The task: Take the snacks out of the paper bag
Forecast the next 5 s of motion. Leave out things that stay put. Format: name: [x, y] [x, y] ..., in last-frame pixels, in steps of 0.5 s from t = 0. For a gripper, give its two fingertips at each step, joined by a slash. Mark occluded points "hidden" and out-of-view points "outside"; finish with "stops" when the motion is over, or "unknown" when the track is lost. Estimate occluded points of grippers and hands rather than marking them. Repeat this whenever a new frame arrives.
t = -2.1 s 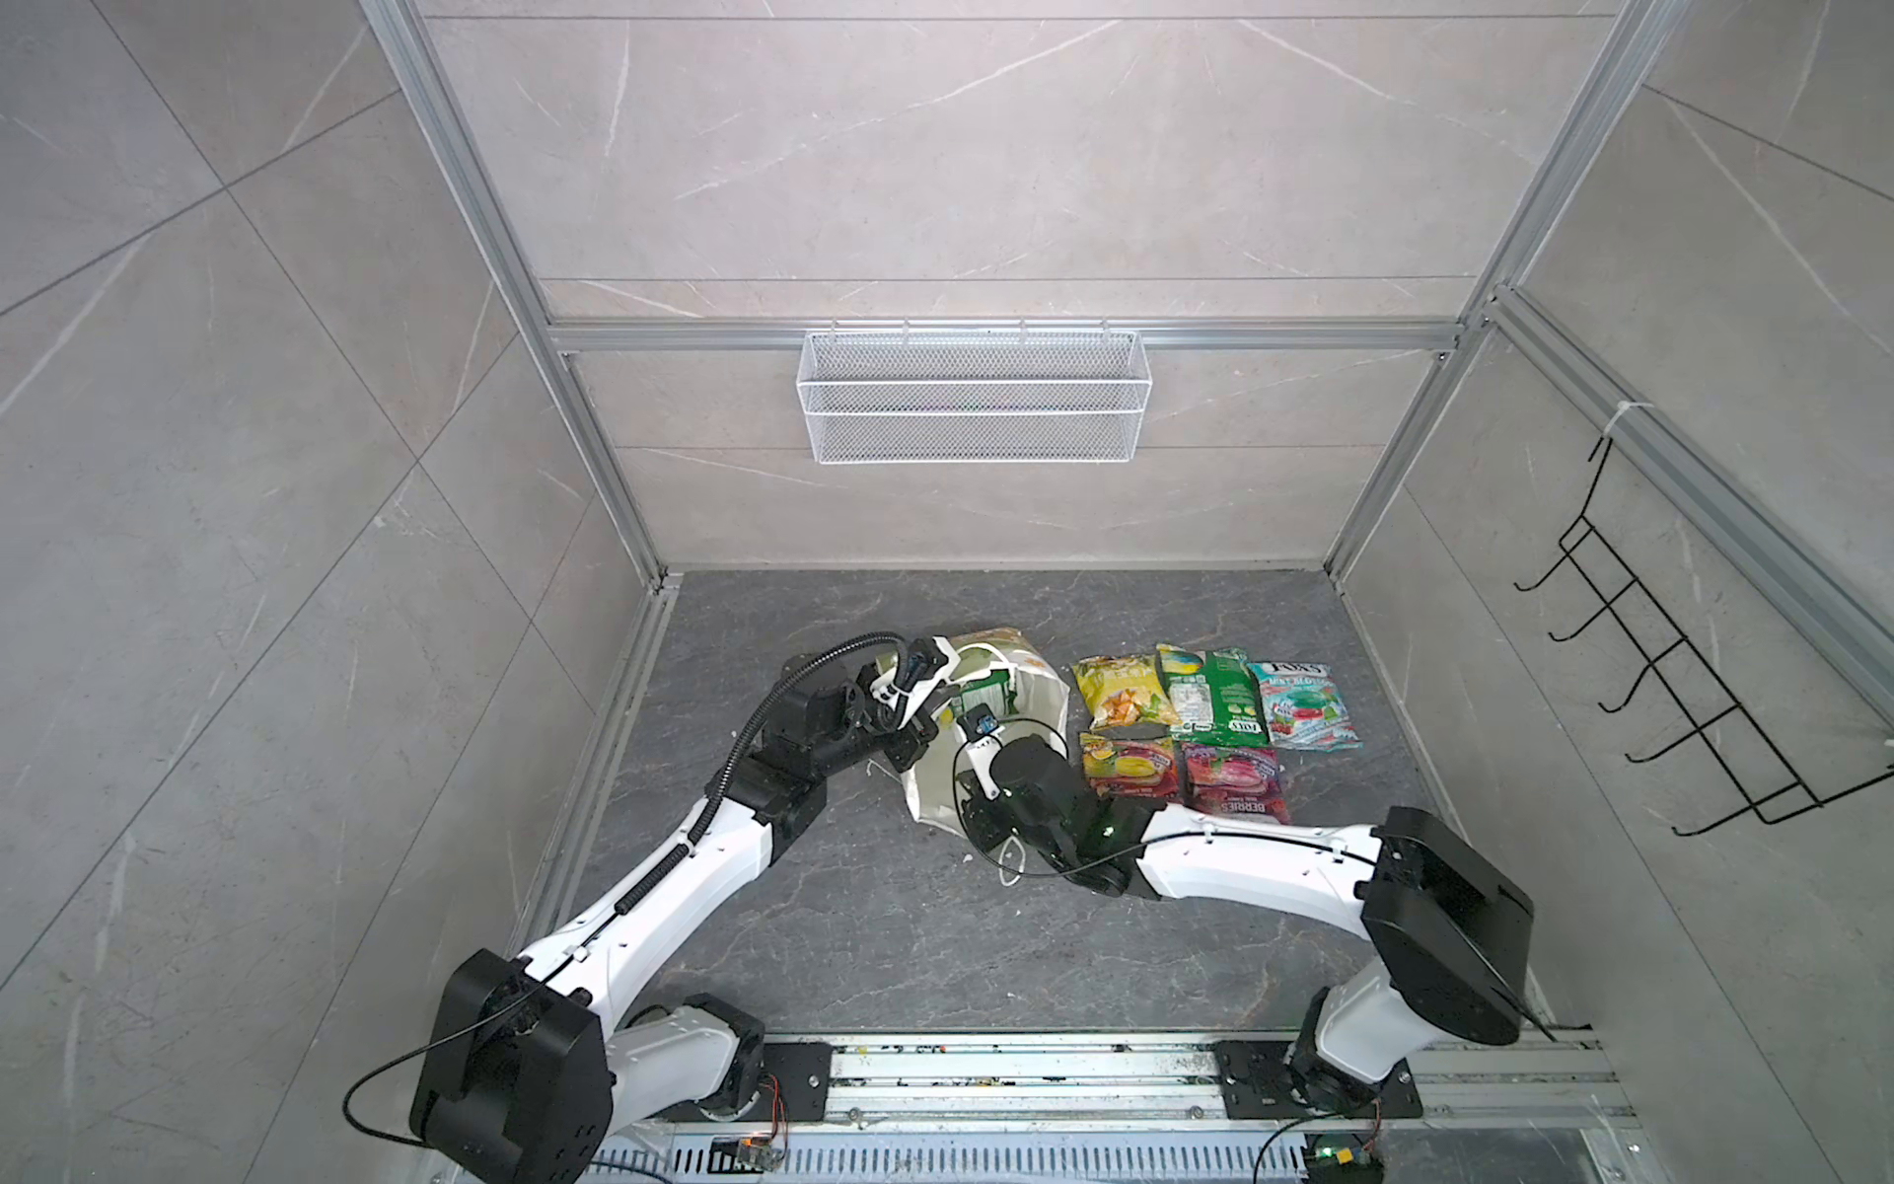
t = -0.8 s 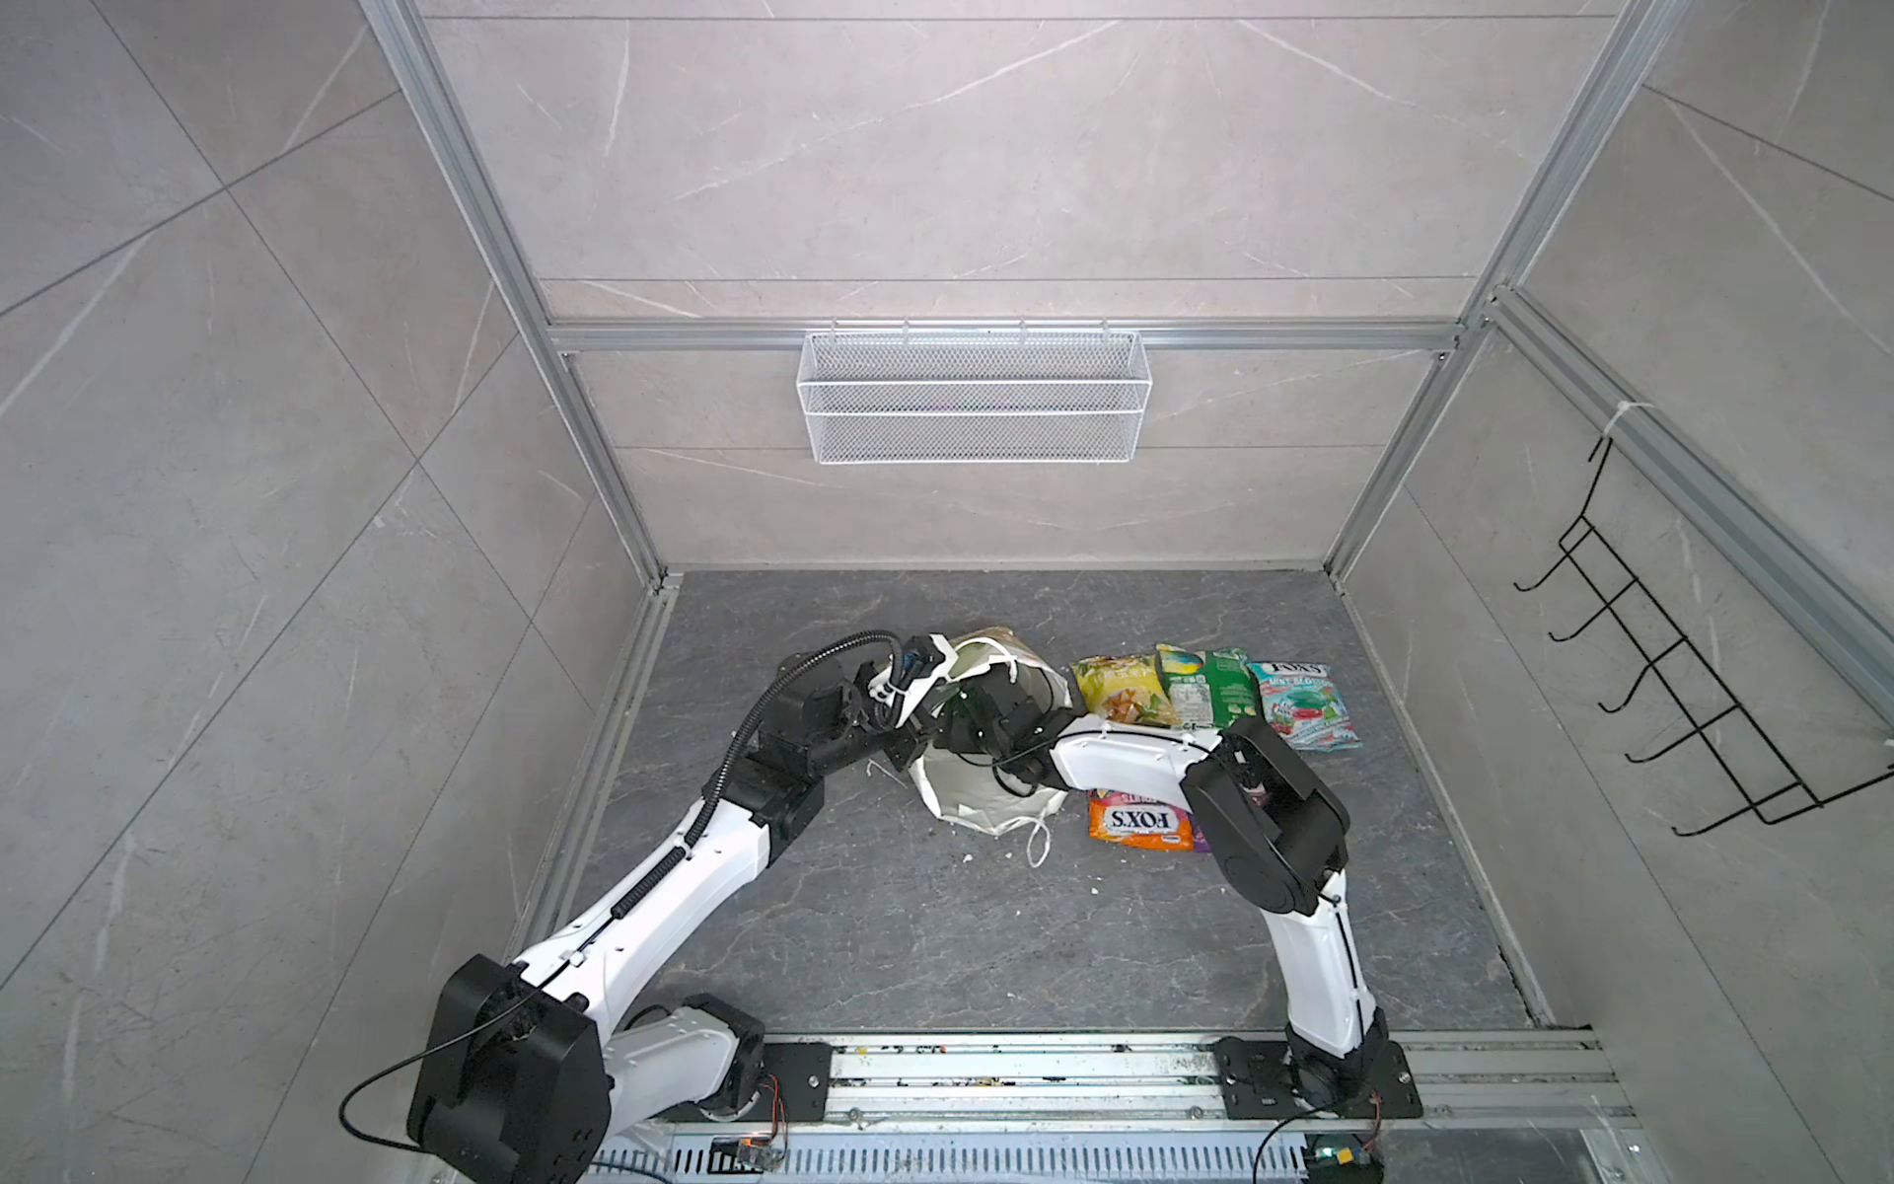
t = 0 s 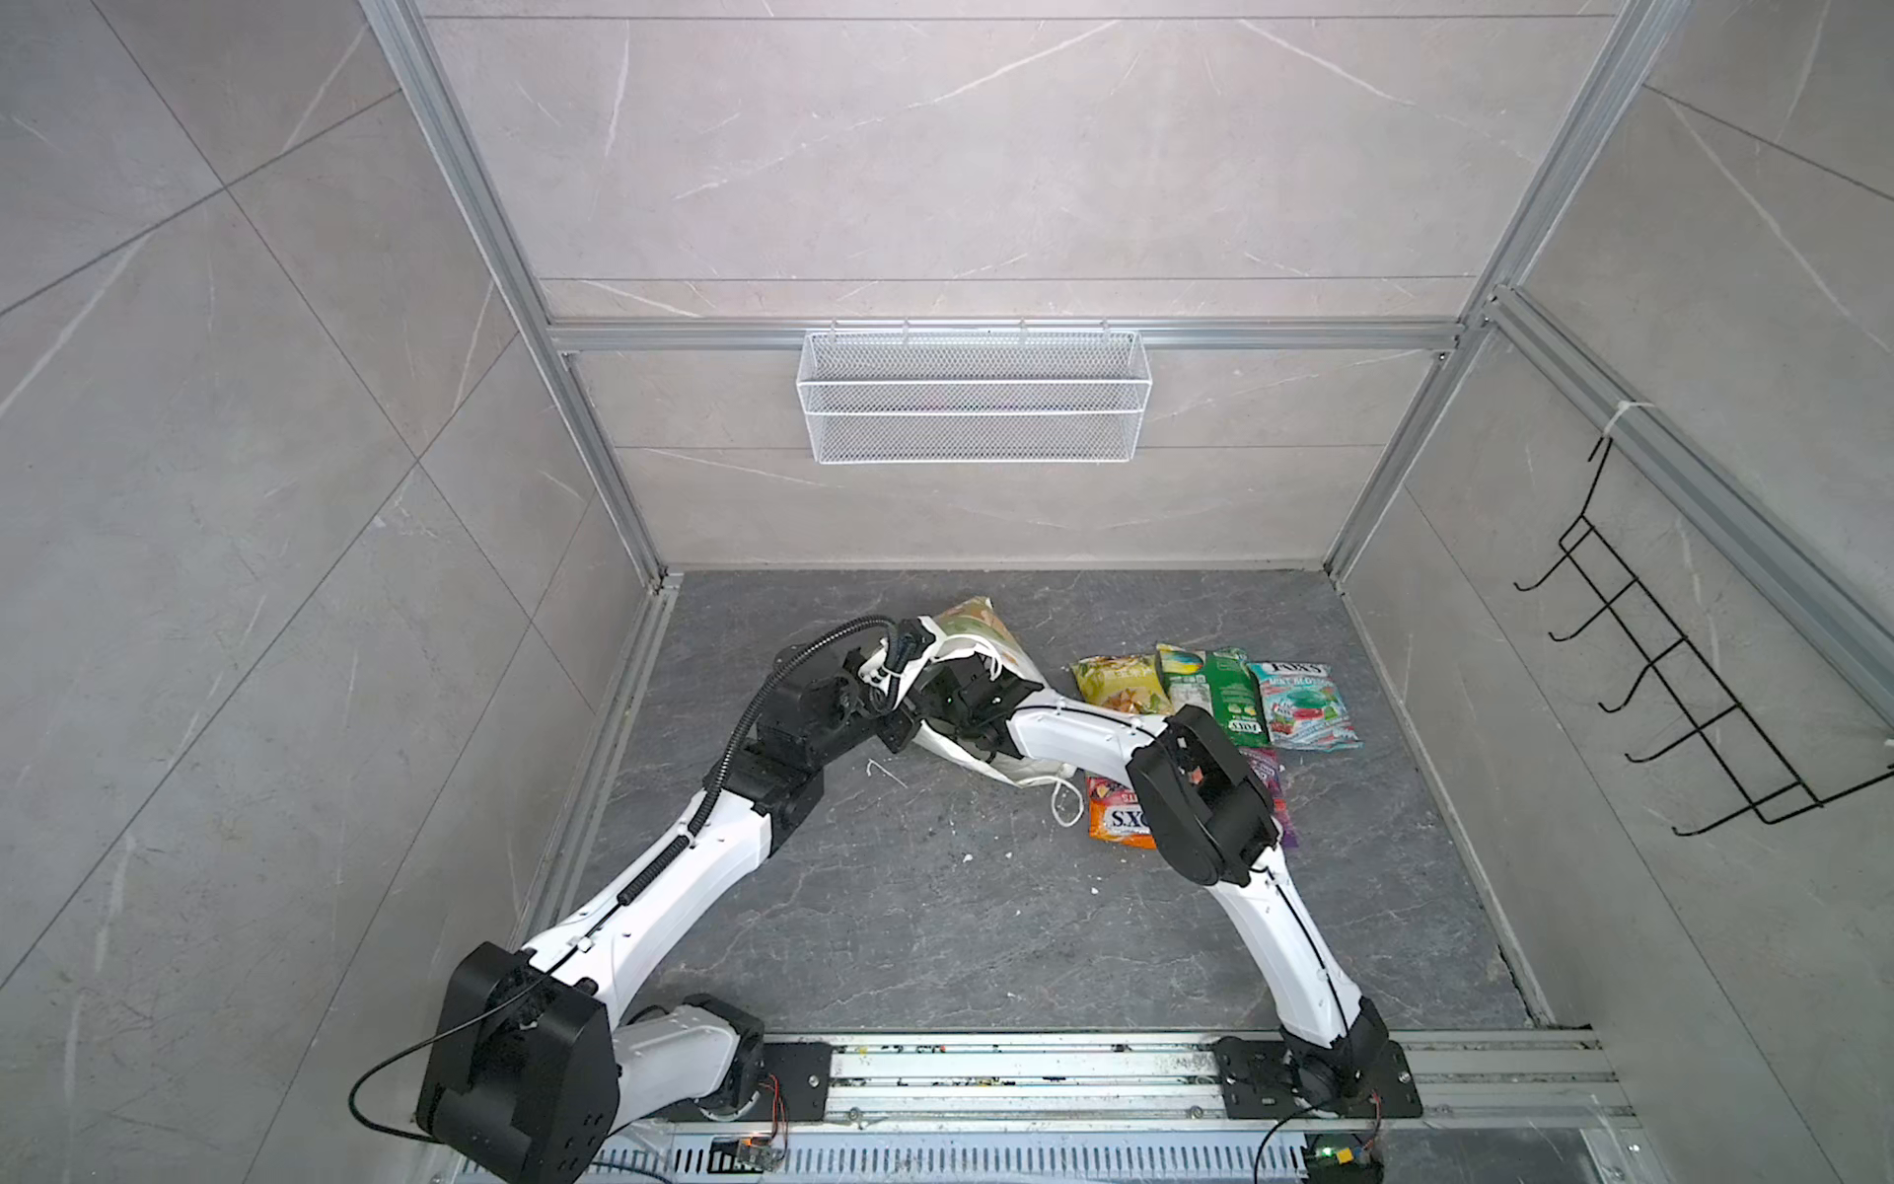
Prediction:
left gripper: [929, 663]/[920, 675] [950, 678]/[941, 690] [962, 690]/[953, 702] stops
right gripper: [906, 690]/[923, 669] [944, 707]/[965, 690] [974, 737]/[988, 716] [969, 735]/[982, 712] [962, 731]/[975, 708] [950, 719]/[968, 699] [949, 719]/[967, 698] [942, 715]/[962, 697] [932, 707]/[953, 690] [942, 710]/[963, 692] [977, 732]/[996, 709]

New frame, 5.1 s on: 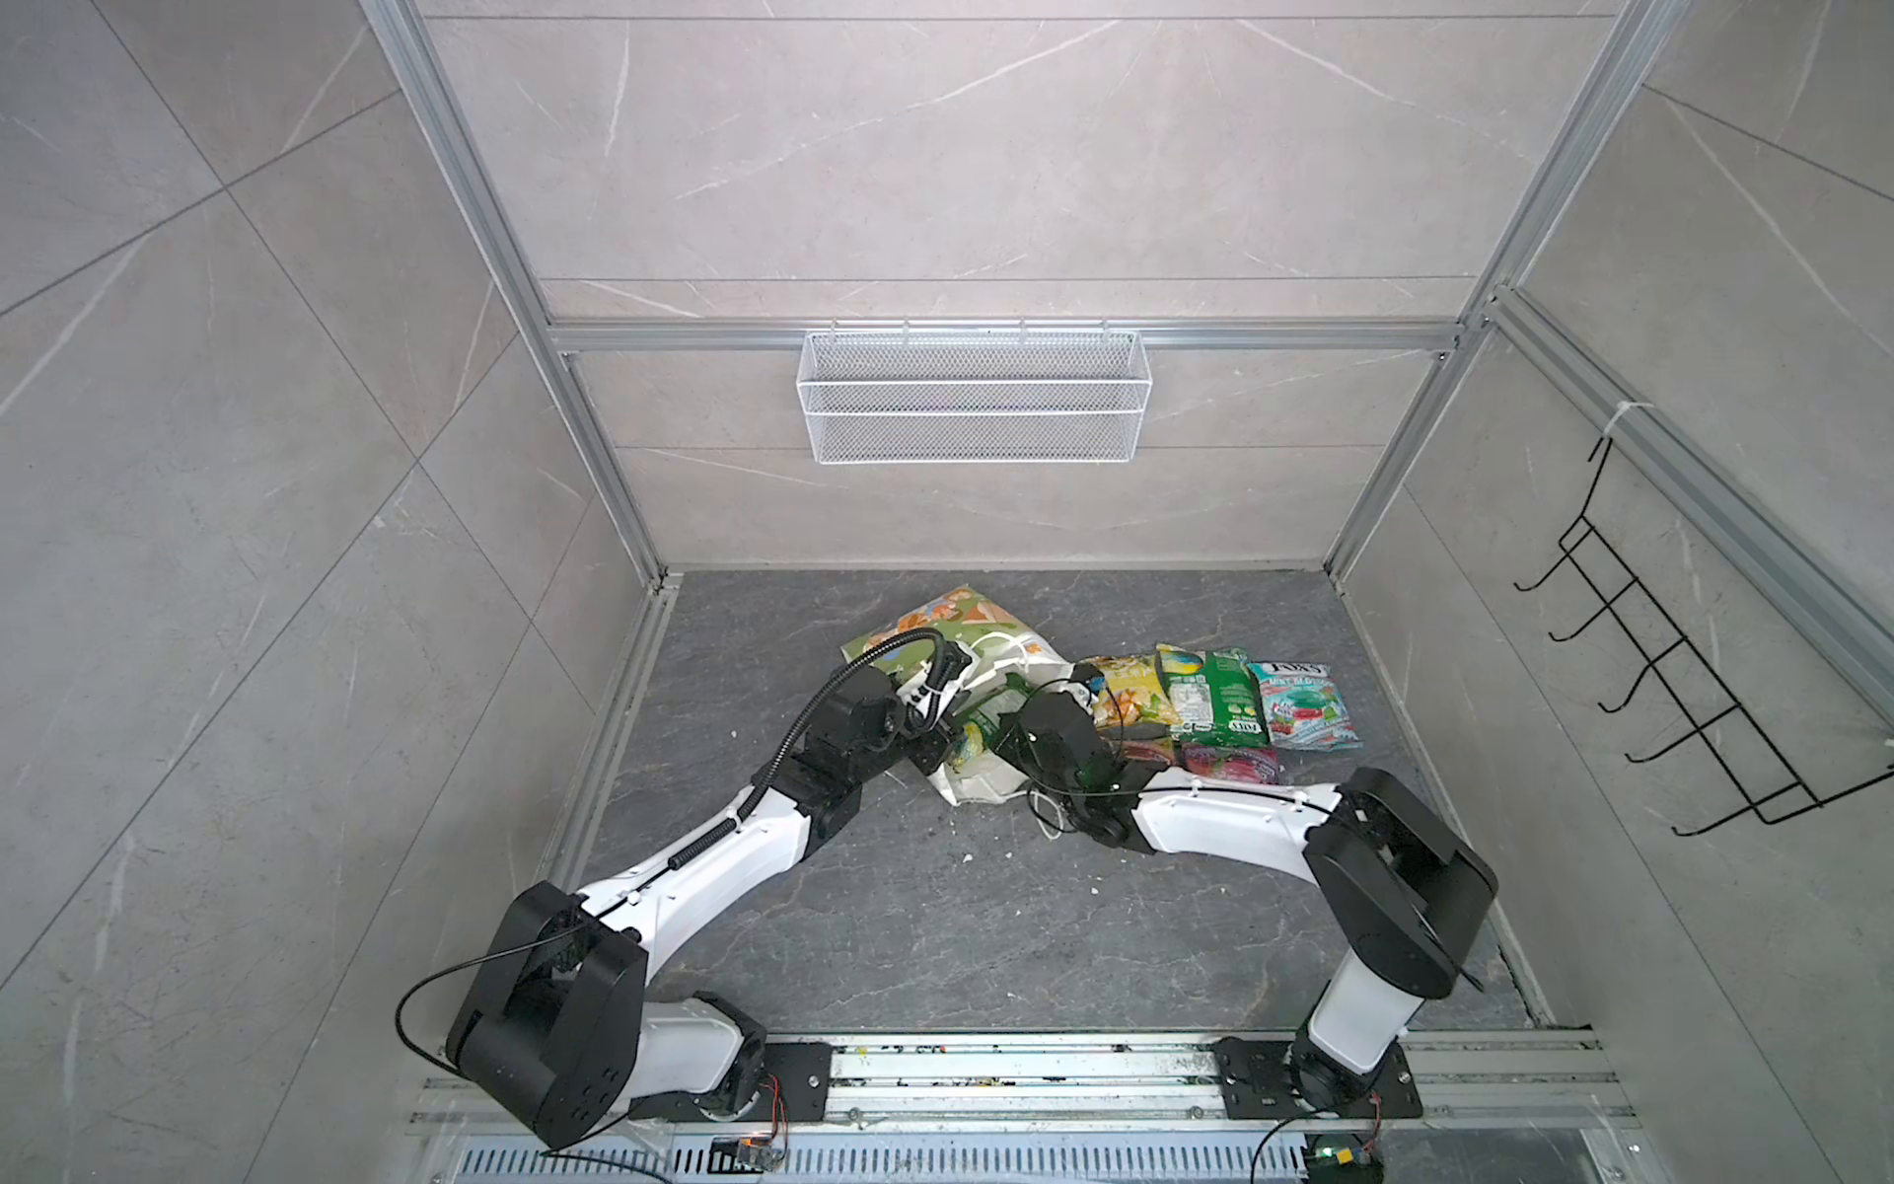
white paper bag: [962, 690] [953, 690] [938, 685] [927, 683] [924, 681] [926, 681] [937, 664] [948, 639] [995, 667] stops
green and yellow snack packet: [983, 728] [988, 728] [980, 735] [971, 740] [969, 739] [973, 735] [1009, 675] [1110, 586] [1223, 611] [1287, 676] [1329, 731]
left gripper: [968, 696]/[959, 707] [968, 684]/[959, 696] [963, 684]/[955, 696] [961, 684]/[952, 696] [960, 684]/[951, 696] [961, 684]/[953, 696] [955, 654]/[947, 666] [936, 610]/[932, 624] [946, 613]/[941, 628] [937, 622]/[931, 647] [919, 627]/[913, 665]
right gripper: [985, 737]/[1003, 713] [1000, 737]/[1015, 713] [994, 743]/[1009, 718] [984, 754]/[998, 728] [977, 756]/[990, 733] [977, 750]/[986, 736] [1007, 688]/[1013, 676] [1117, 603]/[1121, 591] [1215, 596]/[1225, 591] [1267, 654]/[1278, 650] [1300, 719]/[1312, 713]

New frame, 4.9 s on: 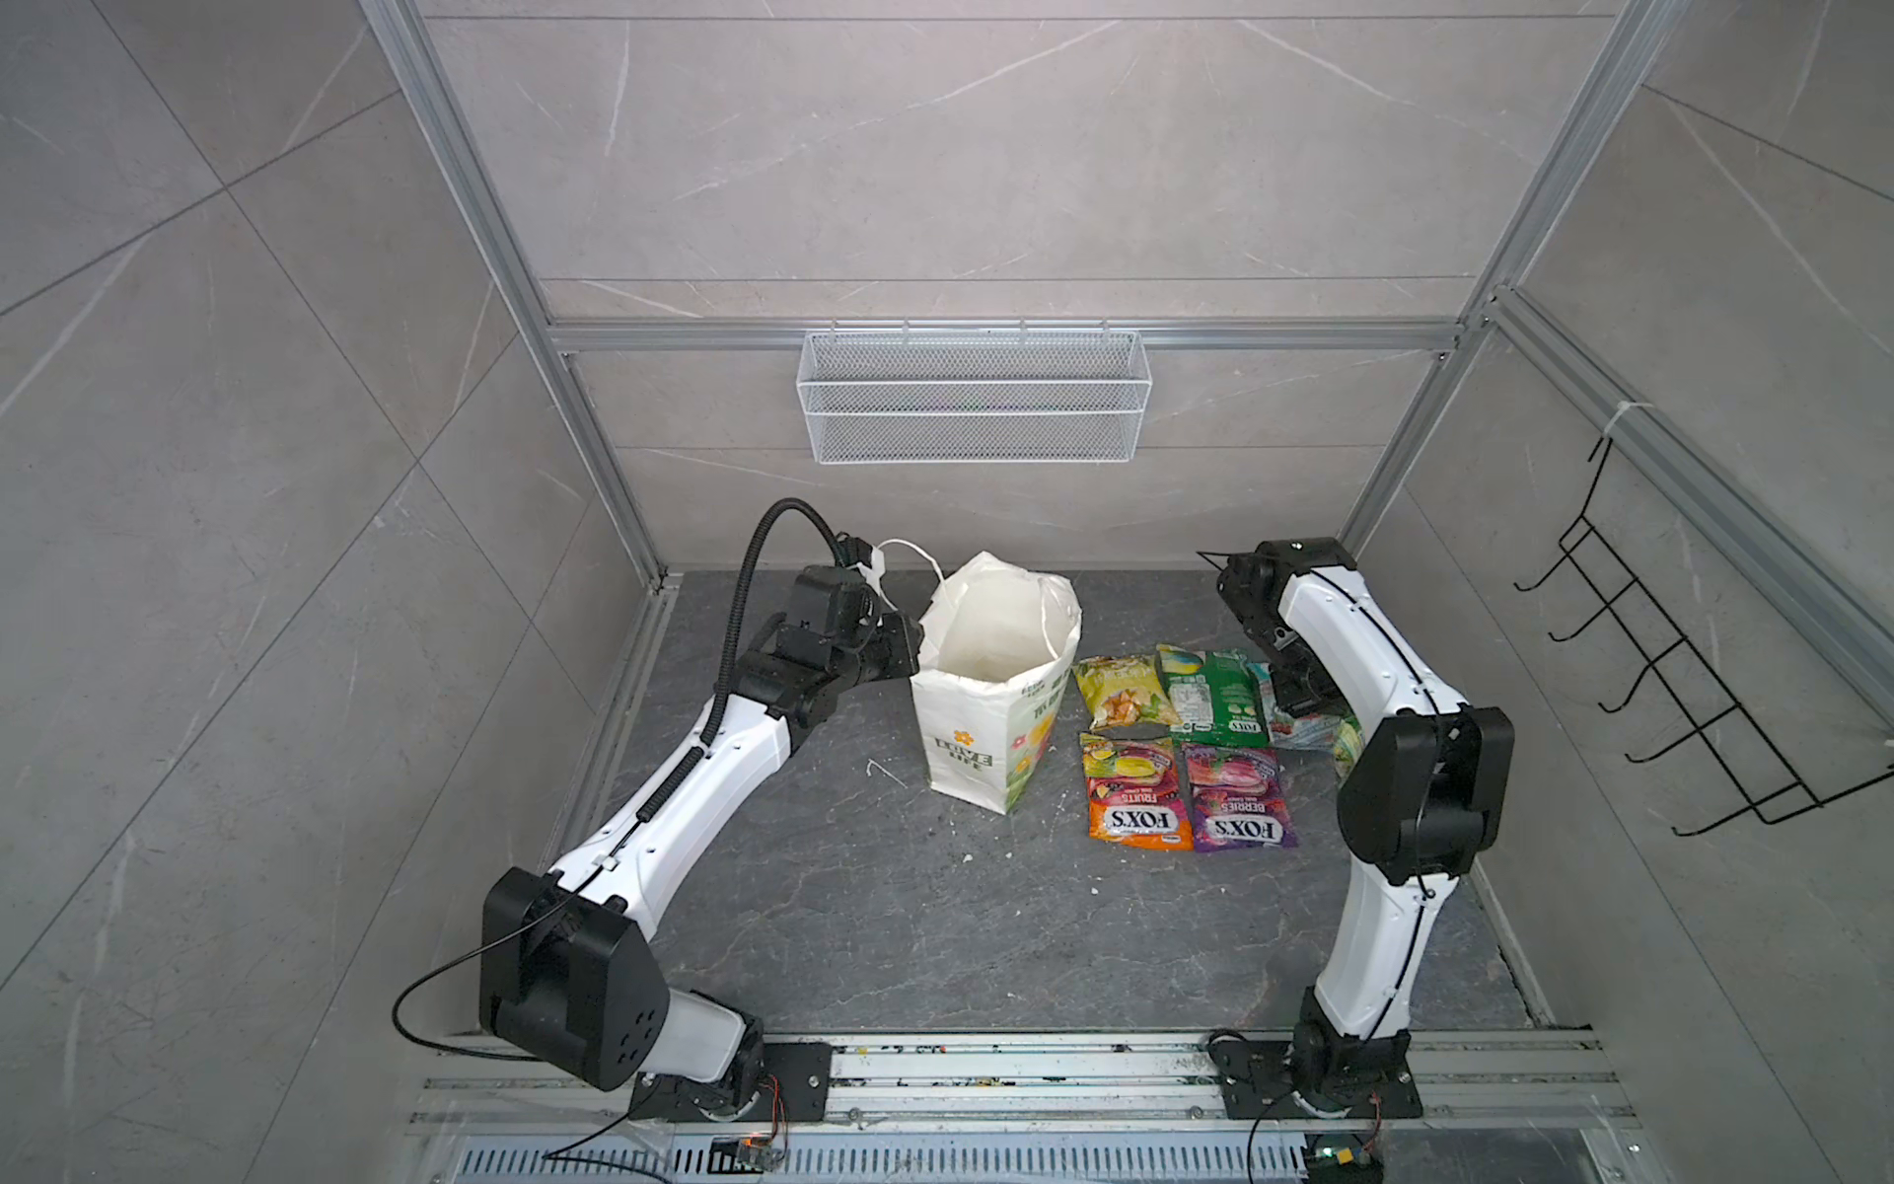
green and yellow snack packet: [1329, 731] hidden [1324, 803] [1329, 817] [1332, 817] [1337, 816] [1357, 811] [1351, 811] [1344, 810] [1337, 809] [1326, 805]
left gripper: [923, 628]/[917, 663] [906, 625]/[900, 669] [908, 621]/[902, 666] [917, 607]/[911, 654] [911, 612]/[906, 660] [898, 633]/[893, 683] [885, 631]/[883, 681] [864, 634]/[861, 684] stops
right gripper: [1299, 710]/[1311, 704] [1300, 751]/[1312, 745] [1297, 784]/[1309, 778] [1313, 796]/[1325, 795] [1271, 803]/[1283, 812] [1272, 793]/[1285, 807] [1302, 782]/[1319, 807] [1324, 740]/[1353, 772] [1330, 752]/[1358, 786] stops

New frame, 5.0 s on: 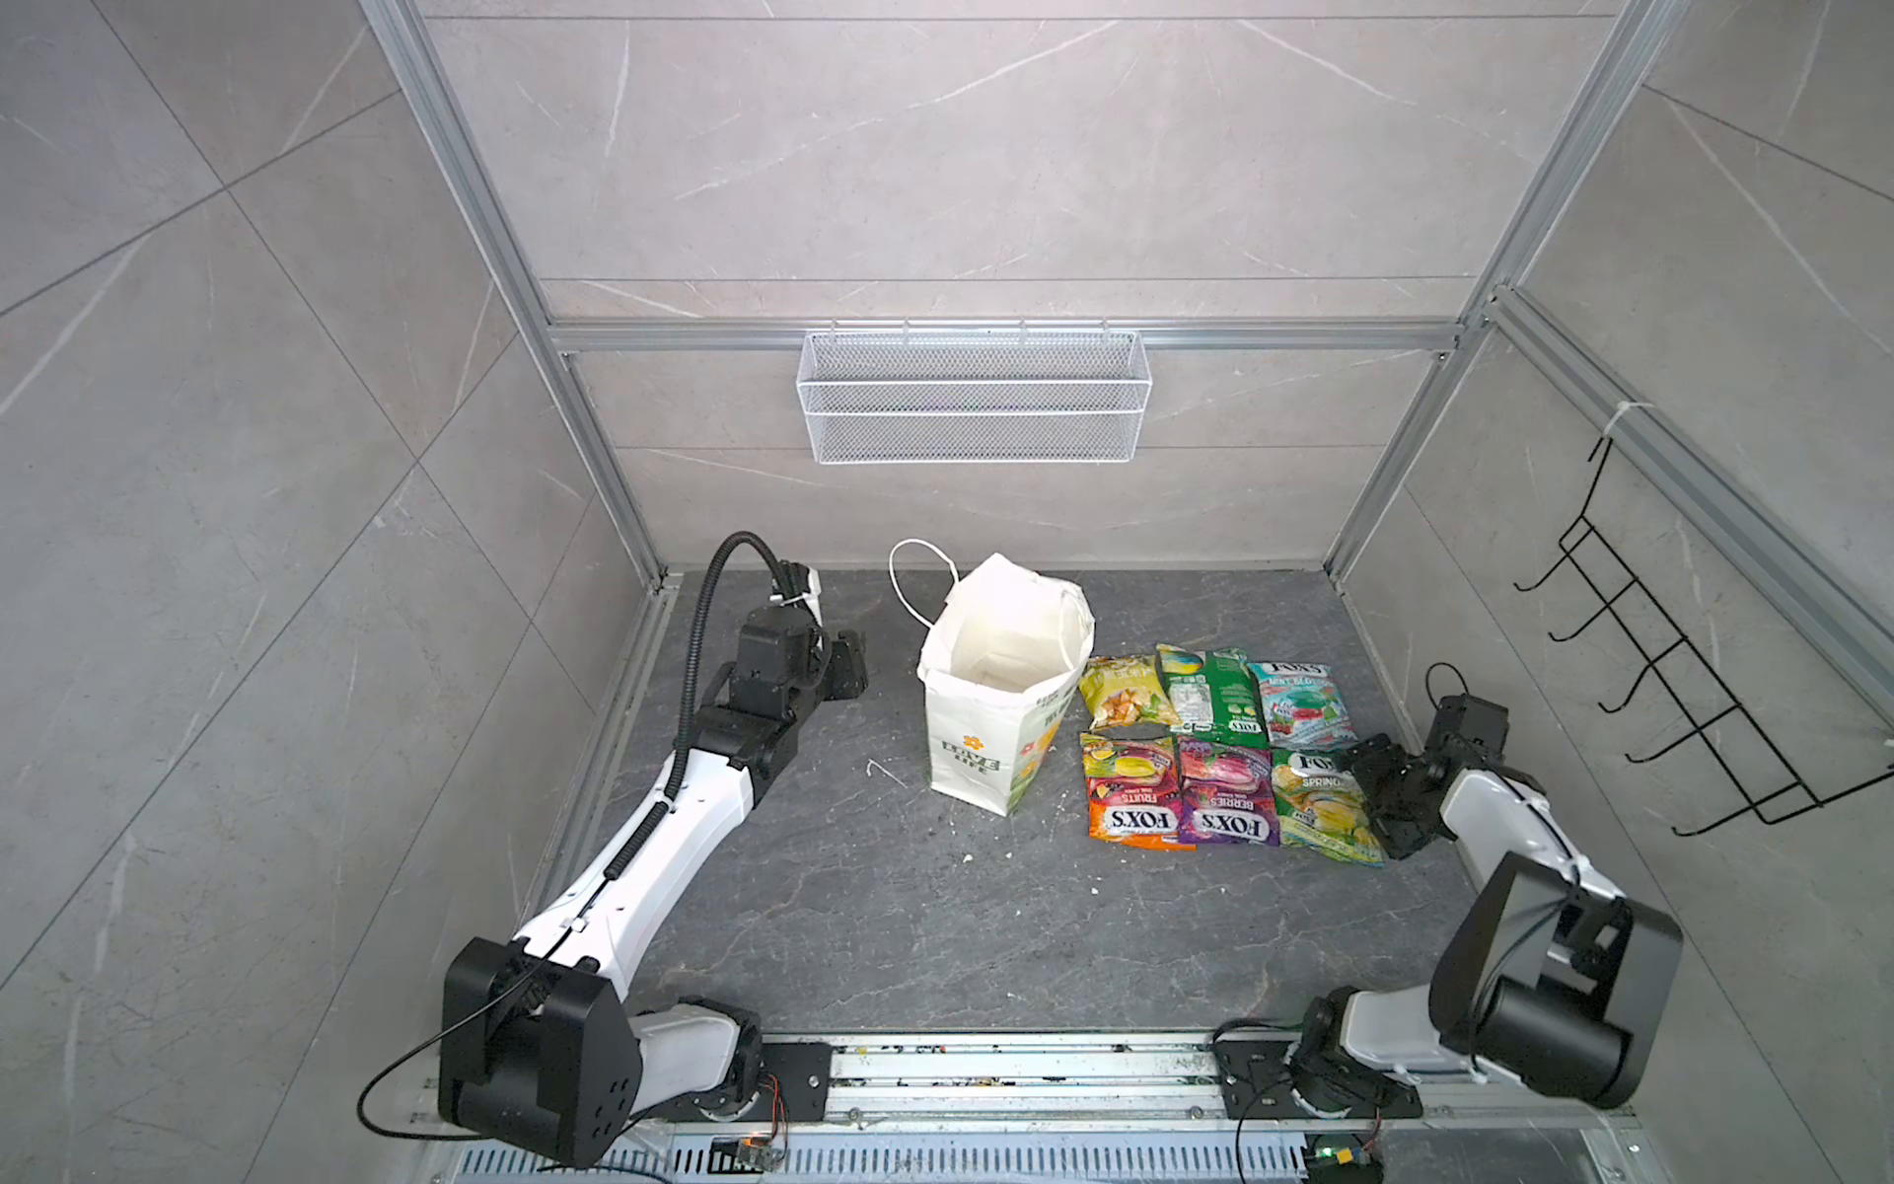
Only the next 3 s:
left gripper: [858, 639]/[858, 690] [834, 666]/[840, 713] [814, 728]/[823, 776] [736, 754]/[810, 761] [704, 766]/[805, 759] [687, 759]/[791, 751] [677, 755]/[782, 746]
right gripper: [1338, 758]/[1361, 799] [1275, 657]/[1290, 699] [1204, 731]/[1237, 746] [1209, 735]/[1258, 737] [1209, 748]/[1268, 744] [1198, 752]/[1263, 747] [1190, 742]/[1258, 739]

